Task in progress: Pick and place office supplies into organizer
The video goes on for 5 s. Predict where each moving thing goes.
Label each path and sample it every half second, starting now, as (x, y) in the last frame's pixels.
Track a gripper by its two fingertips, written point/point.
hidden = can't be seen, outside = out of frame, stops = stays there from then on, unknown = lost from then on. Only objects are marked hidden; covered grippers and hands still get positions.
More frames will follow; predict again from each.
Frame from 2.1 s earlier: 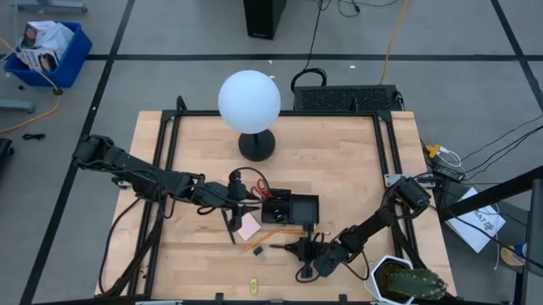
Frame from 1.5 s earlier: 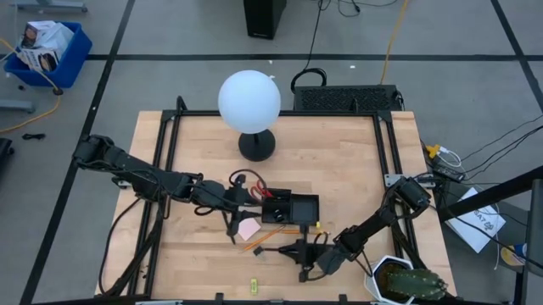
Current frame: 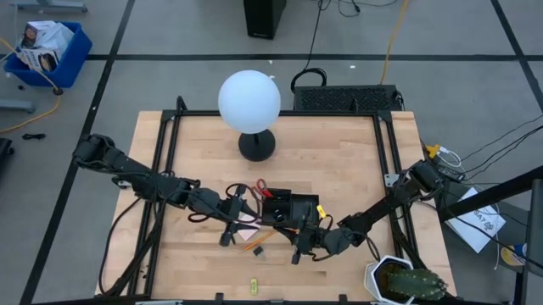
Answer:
black pen: (273, 225) (272, 222) (270, 219) (270, 213) (270, 200) (268, 194) stops
robot's left gripper: (261, 219)/(258, 229) (263, 212)/(261, 222) (263, 214)/(262, 217) (263, 212)/(262, 214) (260, 191)/(260, 193) (258, 185)/(258, 187) (265, 191)/(265, 194) (269, 190)/(269, 201) (275, 202)/(273, 217) (271, 212)/(267, 228) (270, 212)/(266, 228)
robot's right gripper: (274, 225)/(274, 224) (270, 220)/(270, 219) (269, 218)/(270, 216) (271, 225)/(274, 215) (289, 236)/(293, 226) (290, 235)/(294, 226) (289, 234)/(293, 225) (296, 225)/(300, 216) (309, 232)/(310, 224) (315, 242)/(315, 233) (320, 242)/(320, 234)

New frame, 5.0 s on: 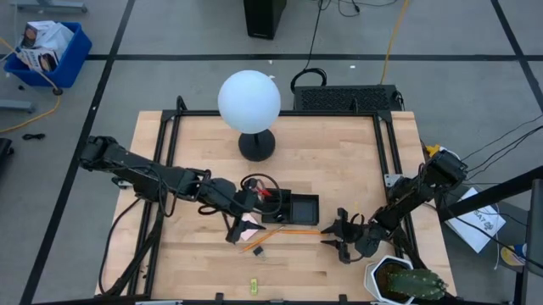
orange pencil: (300, 232) (301, 232) (304, 235) (306, 238) (302, 240) (297, 242) (292, 244) stops
robot's right gripper: (320, 242)/(320, 234) (322, 237)/(322, 229) (321, 234)/(321, 231) (320, 236)/(320, 236) (315, 239)/(315, 239) (311, 236)/(311, 236) (308, 251)/(307, 247) (302, 257)/(302, 245) (303, 253)/(303, 245) (304, 245)/(304, 244) (300, 248)/(300, 247)

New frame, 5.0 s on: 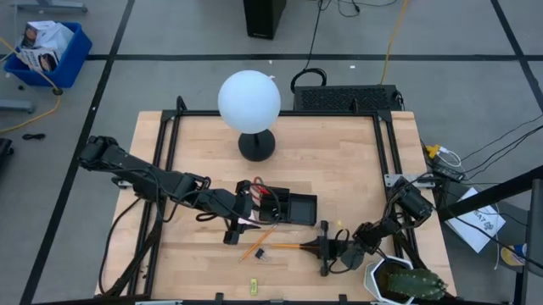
orange pencil: (289, 246) (289, 238) (285, 231) (280, 227) (279, 225) (277, 224) (279, 219) (282, 215) (275, 197) (266, 192) (265, 191)
robot's left gripper: (263, 211)/(260, 227) (263, 212)/(258, 227) (263, 213)/(260, 229) (271, 217)/(268, 232) (274, 218)/(270, 233) (273, 217)/(270, 229) (272, 222)/(271, 225) (268, 216)/(268, 217) (256, 193)/(256, 194) (245, 183)/(245, 184) (250, 188)/(250, 189)
robot's right gripper: (300, 248)/(300, 247) (299, 241)/(299, 240) (295, 234)/(296, 233) (292, 229)/(293, 229) (291, 226)/(291, 225) (291, 227)/(291, 226) (291, 227)/(291, 226) (293, 233)/(294, 227) (297, 238)/(300, 228) (302, 242)/(304, 232) (302, 243)/(304, 233)

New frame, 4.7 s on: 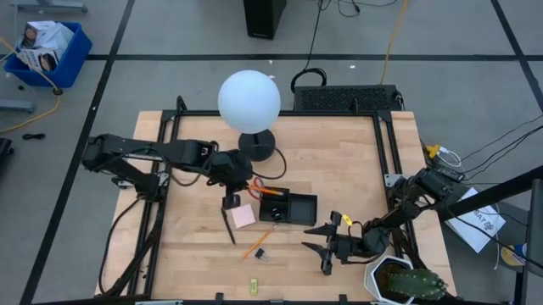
robot's left gripper: (247, 185)/(247, 187) (254, 185)/(254, 190) (254, 191)/(253, 202) (256, 216)/(253, 229) (238, 229)/(232, 242) (217, 227)/(209, 239) stops
robot's right gripper: (302, 242)/(304, 233) (301, 243)/(303, 233) (293, 247)/(293, 238) (281, 259)/(279, 250) (276, 259)/(275, 250) (260, 268)/(260, 259) (263, 265)/(264, 257) (262, 260)/(264, 252) (261, 260)/(262, 253) (261, 256)/(261, 256) (260, 258)/(260, 258)

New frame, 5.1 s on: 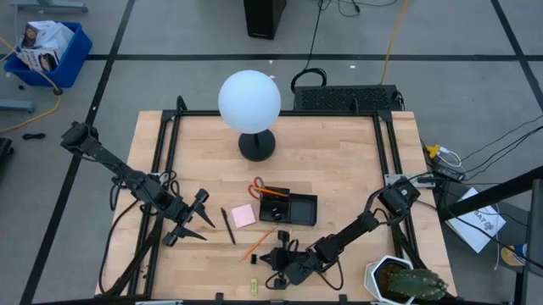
black binder clip: (255, 258) (255, 254) (260, 225) (264, 214) (269, 213) (273, 213) stops
robot's right gripper: (260, 258)/(260, 258) (260, 253)/(260, 253) (266, 225)/(266, 225) (265, 213)/(265, 213) (269, 213)/(271, 209) (267, 219)/(269, 214) (260, 248)/(259, 243) (266, 242)/(265, 235) (264, 239)/(263, 230) (266, 235)/(265, 228) (270, 244)/(270, 239)

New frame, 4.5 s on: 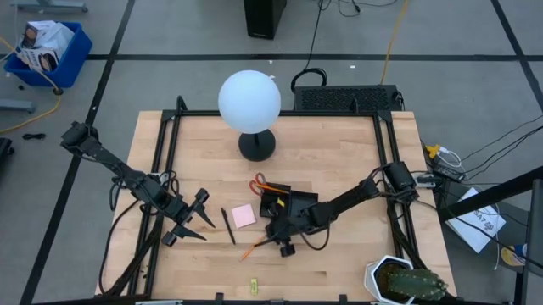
orange pencil: (259, 242) (261, 248) (264, 254) (266, 258) (266, 258) (266, 258) (268, 257) (268, 254) (262, 247) (254, 236) (247, 248)
robot's left gripper: (215, 228)/(206, 240) (215, 228)/(206, 240) (215, 228)/(206, 240) (215, 228)/(206, 240) (215, 228)/(206, 240) (216, 226)/(208, 238) (216, 224)/(207, 237) (218, 223)/(211, 235) (221, 220)/(214, 232) (223, 218)/(217, 230) (234, 213)/(232, 225)
robot's right gripper: (266, 235)/(265, 228) (270, 244)/(270, 239) (276, 258)/(276, 257) (275, 258)/(275, 254) (286, 251)/(286, 247) (281, 256)/(281, 253) (280, 255)/(280, 254) (276, 253)/(276, 253) (268, 251)/(268, 251) (264, 239)/(264, 238) (260, 222)/(260, 222)

